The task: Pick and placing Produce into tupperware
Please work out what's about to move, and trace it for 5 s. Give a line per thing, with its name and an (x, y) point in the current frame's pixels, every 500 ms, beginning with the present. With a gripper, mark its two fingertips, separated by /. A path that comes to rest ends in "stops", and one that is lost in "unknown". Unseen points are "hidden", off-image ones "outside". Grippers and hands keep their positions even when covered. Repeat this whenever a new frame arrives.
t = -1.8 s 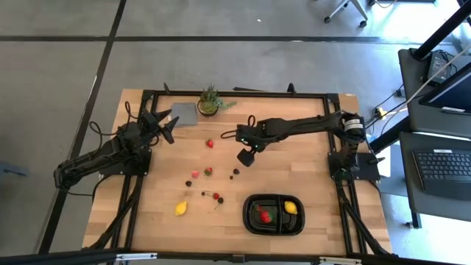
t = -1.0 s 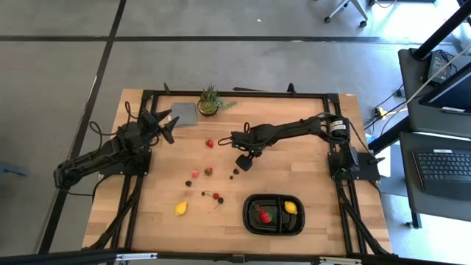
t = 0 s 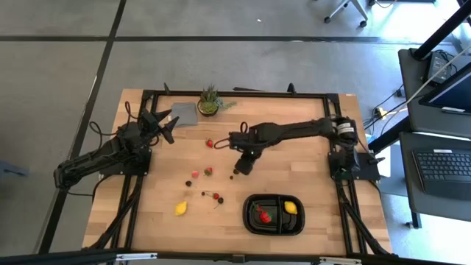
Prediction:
robot's right gripper: (247, 162)/(249, 159) (254, 198)/(255, 194) (257, 209)/(259, 206) (261, 210)/(264, 204) (256, 202)/(261, 190) (247, 153)/(253, 143) (254, 135)/(261, 128) (254, 142)/(265, 133) (251, 142)/(262, 134) (253, 144)/(264, 136) (258, 143)/(263, 139)

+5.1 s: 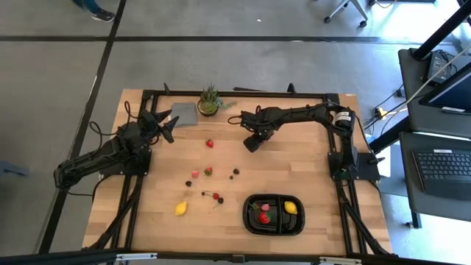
robot's right gripper: (259, 142)/(262, 139) (259, 151)/(260, 149) (263, 200)/(265, 198) (266, 210)/(268, 206) (257, 208)/(262, 197) (235, 173)/(238, 161) (234, 173)/(236, 161) (235, 177)/(237, 166) (234, 176)/(236, 168) (236, 174)/(237, 170) (249, 185)/(251, 180)

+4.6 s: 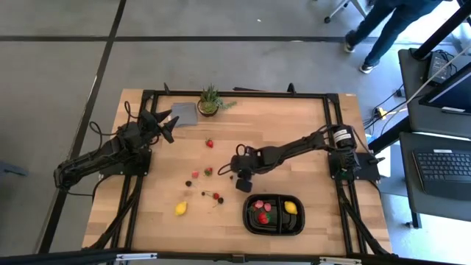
robot's right gripper: (238, 174)/(240, 170) (253, 190)/(254, 186) (275, 217)/(277, 212) (284, 225)/(287, 221) (287, 227)/(292, 222) (286, 225)/(293, 217) (263, 203)/(269, 192) (240, 180)/(243, 169) (232, 181)/(232, 169) (232, 183)/(232, 174) (232, 180)/(232, 177)

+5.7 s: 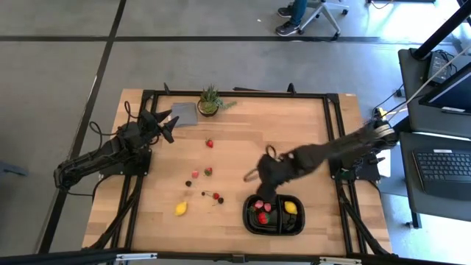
robot's left gripper: (172, 111)/(178, 116) (172, 111)/(178, 116) (172, 111)/(178, 116) (173, 111)/(179, 117) (173, 112)/(181, 119) (186, 119)/(188, 130) (198, 117)/(200, 130) (209, 124)/(206, 136) (212, 138)/(205, 149) (211, 138)/(205, 148) (213, 139)/(209, 147)
robot's right gripper: (264, 183)/(266, 181) (287, 214)/(289, 212) (292, 218)/(295, 215) (281, 209)/(288, 201) (288, 133)/(298, 124) (290, 114)/(299, 108) (283, 122)/(290, 115) (286, 124)/(292, 117) stops

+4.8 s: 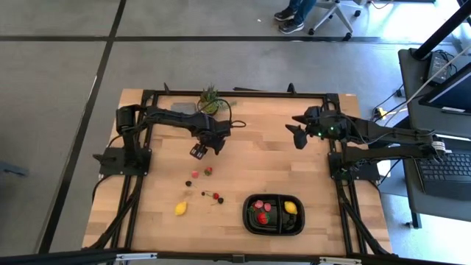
small red strawberry: hidden hidden hidden hidden hidden hidden hidden hidden hidden (255, 173) (256, 188)
robot's left gripper: (211, 139)/(206, 148) (213, 141)/(209, 147) (211, 143)/(209, 148) (209, 145)/(207, 149) (209, 145)/(207, 150) (209, 144)/(206, 150) (207, 143)/(205, 150) (206, 145)/(205, 149) (223, 153)/(222, 157) (260, 174)/(258, 179) (258, 190)/(256, 196)

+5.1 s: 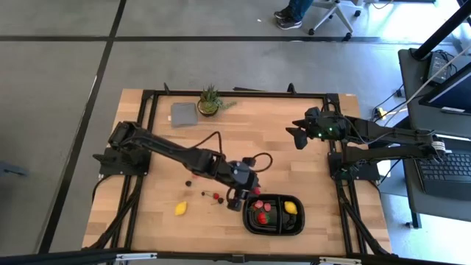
small red strawberry: (256, 191) (256, 205) (255, 207) (254, 213) stops
robot's left gripper: (260, 188)/(258, 194) (260, 198)/(259, 204) (258, 204)/(256, 211) (254, 199)/(251, 211) (221, 188)/(218, 201) (224, 192)/(222, 204) (221, 197)/(221, 207) (221, 198)/(221, 205) (221, 200)/(221, 204) (232, 194)/(232, 199) (270, 191)/(270, 196)
robot's right gripper: (286, 129)/(292, 123) (286, 128)/(293, 123) (286, 128)/(293, 123) (286, 129)/(293, 123) (286, 129)/(293, 124) (283, 132)/(290, 127) (282, 133)/(289, 128) (282, 134)/(289, 128) (282, 134)/(289, 128) (280, 136)/(287, 131) (279, 135)/(285, 130)

